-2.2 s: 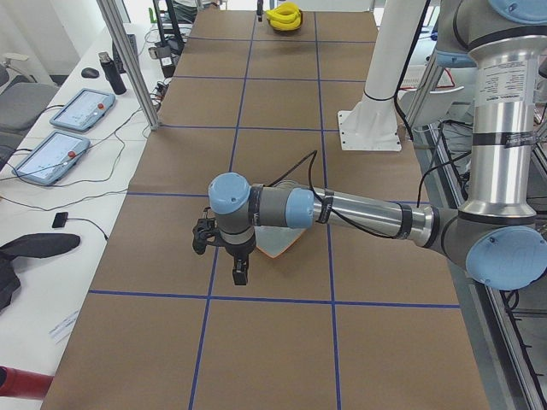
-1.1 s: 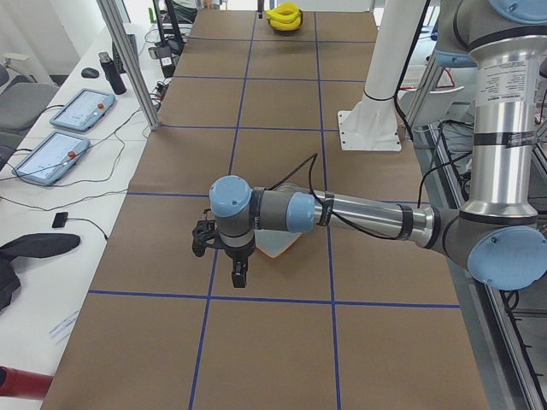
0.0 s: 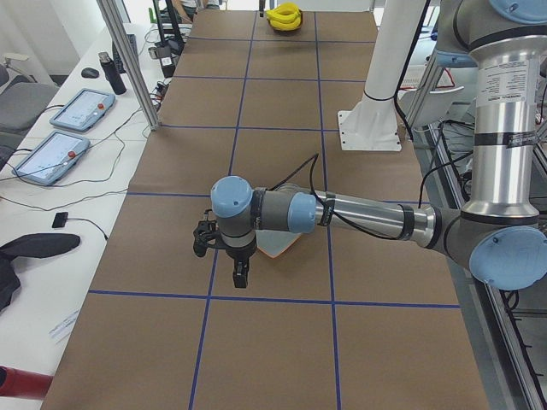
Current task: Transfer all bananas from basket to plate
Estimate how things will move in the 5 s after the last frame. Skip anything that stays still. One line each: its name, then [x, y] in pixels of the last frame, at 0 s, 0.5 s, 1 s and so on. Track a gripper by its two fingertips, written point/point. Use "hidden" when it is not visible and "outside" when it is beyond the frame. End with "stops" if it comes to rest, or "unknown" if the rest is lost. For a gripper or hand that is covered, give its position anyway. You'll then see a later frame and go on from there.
yellow banana: [284, 11] [284, 11] [284, 11] [284, 11] [284, 11] [284, 11] [284, 11] [284, 11] [284, 11] [285, 10] [274, 16]
robot's left gripper: [244, 283]/[248, 253] [244, 282]/[248, 252] [242, 277]/[247, 248] [241, 271]/[246, 242] [241, 264]/[247, 235] [241, 260]/[248, 232] [242, 259]/[248, 230] [243, 259]/[249, 230] [246, 257]/[252, 229] [248, 253]/[255, 224] [250, 253]/[256, 224]
robot's right gripper: [262, 17]/[264, 8] [264, 17]/[267, 8] [266, 16]/[270, 6] [267, 17]/[272, 7] [268, 17]/[274, 7] [269, 18]/[275, 9] [271, 19]/[276, 9] [271, 20]/[276, 11] [274, 19]/[276, 13] [271, 18]/[274, 13] [268, 15]/[270, 10]

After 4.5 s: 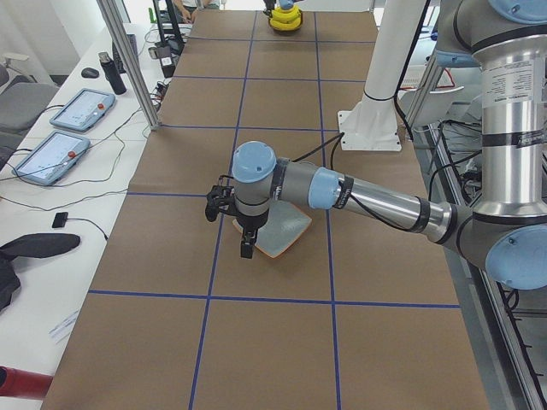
yellow banana: [285, 10] [274, 16] [263, 22] [253, 31] [249, 51] [250, 62] [253, 75] [258, 91] [263, 96] hidden hidden
robot's left gripper: [248, 253]/[255, 224] [250, 253]/[256, 224] [243, 246]/[246, 218] [223, 216]/[223, 189] [218, 178]/[216, 154] [222, 150]/[219, 127] [228, 129]/[225, 108] [234, 115]/[231, 95] [244, 108]/[244, 88] [259, 107]/[258, 86] [266, 99]/[266, 77]
robot's right gripper: [271, 18]/[274, 13] [268, 15]/[270, 10] [253, 13]/[256, 9] [239, 30]/[244, 26] [235, 50]/[240, 46] [236, 64]/[243, 62] [241, 74]/[250, 72] [243, 85]/[252, 83] stops

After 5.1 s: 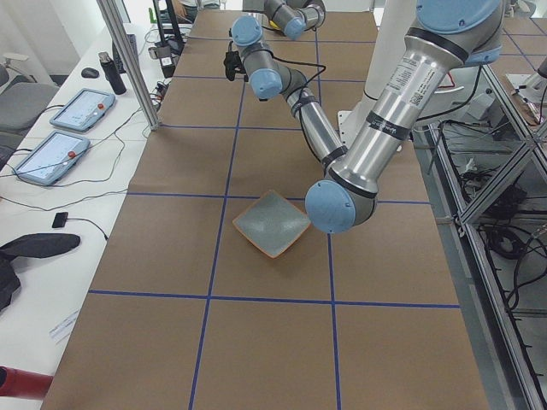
yellow banana: hidden hidden hidden hidden [279, 69] [281, 68] [282, 67] [282, 68] [281, 70] [281, 80] [279, 112]
robot's left gripper: [266, 99]/[266, 76] [264, 96]/[265, 72] [267, 90]/[268, 66] [274, 88]/[274, 64] [278, 85]/[278, 63] [280, 82]/[280, 62] [281, 78]/[281, 63] [282, 74]/[282, 64] [282, 74]/[282, 63] [280, 86]/[279, 75] [280, 126]/[278, 116]
robot's right gripper: [247, 83]/[255, 82] [248, 76]/[255, 76] [249, 75]/[256, 76] [250, 74]/[257, 75] [252, 72]/[259, 74] [254, 72]/[260, 73] [255, 71]/[261, 72] [255, 70]/[262, 72] [251, 64]/[266, 69] [246, 53]/[260, 59] [236, 44]/[249, 49]

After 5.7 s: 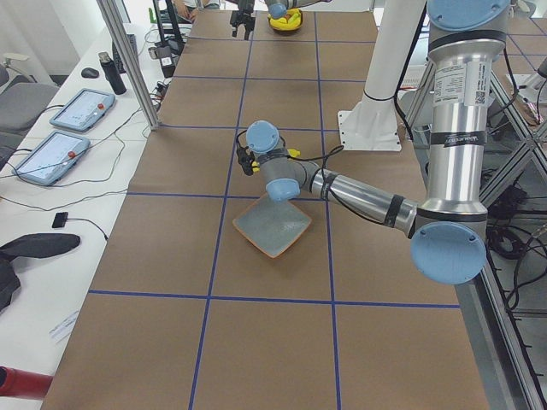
yellow banana: [276, 160] [275, 181] [275, 203] [274, 213] [273, 219] hidden hidden hidden hidden hidden hidden
robot's left gripper: [280, 172]/[276, 162] [282, 196]/[279, 186] [282, 208]/[279, 198] [281, 212]/[278, 202] [281, 221]/[278, 206] [276, 225]/[271, 203] [262, 226]/[257, 203] [233, 241]/[234, 218] [224, 256]/[230, 231] stops
robot's right gripper: [236, 37]/[246, 39] [239, 31]/[248, 33] [241, 30]/[250, 31] [242, 30]/[251, 31] [242, 30]/[251, 31] [242, 30]/[251, 31] [242, 28]/[251, 29] [247, 25]/[253, 24] [258, 23]/[262, 19] [273, 20]/[276, 14] [281, 21]/[283, 15]

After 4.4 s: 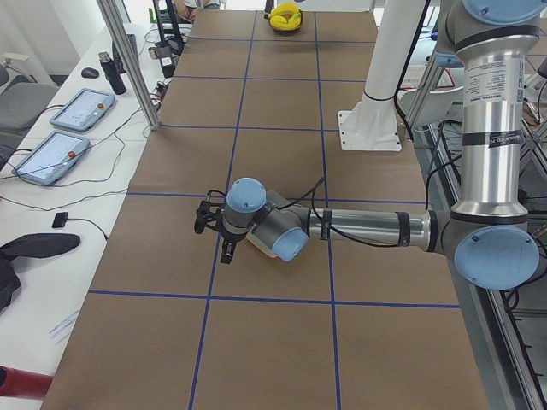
yellow banana: [285, 25] [285, 25] [285, 25] [285, 25] [285, 25] [285, 25] [285, 25] [285, 25] [286, 25] [286, 23] [274, 25]
robot's left gripper: [225, 257]/[231, 232] [226, 256]/[232, 231] [226, 254]/[232, 228] [226, 249]/[233, 223] [227, 245]/[234, 219] [230, 244]/[237, 218] [234, 242]/[241, 216] [235, 241]/[242, 215] [236, 240]/[243, 214] [237, 240]/[244, 214] [240, 234]/[245, 208]
robot's right gripper: [269, 20]/[272, 14] [280, 21]/[282, 15] [276, 20]/[280, 13] [270, 22]/[275, 14] [271, 24]/[276, 16] [274, 26]/[279, 18] [277, 30]/[281, 23] [278, 30]/[281, 24] [277, 31]/[279, 27] [275, 27]/[277, 23] [265, 19]/[268, 16]

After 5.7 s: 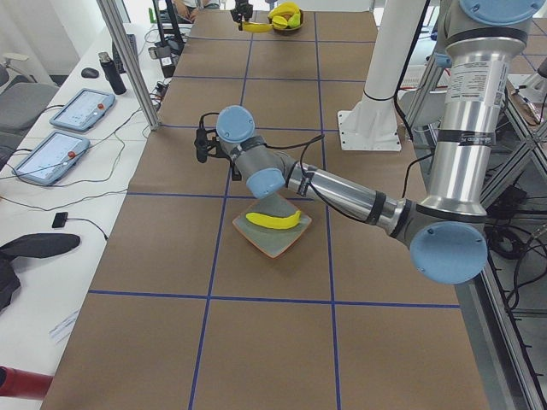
yellow banana: [256, 27] [260, 41] [265, 53] [271, 56] [276, 58] [281, 58] [283, 56] [285, 55] stops
robot's left gripper: [236, 171]/[236, 144] [232, 133]/[234, 107] [239, 107]/[241, 82] [256, 91]/[255, 66] [271, 78]/[271, 54] [280, 70]/[282, 45] [283, 69]/[286, 44] [288, 65]/[289, 40] stops
robot's right gripper: [242, 32]/[247, 30] [241, 50]/[248, 48] [246, 57]/[252, 56] [252, 61]/[259, 60] [255, 62]/[262, 61] [258, 64]/[265, 63] [262, 63]/[268, 62] [262, 60]/[269, 60] [262, 58]/[269, 59] stops

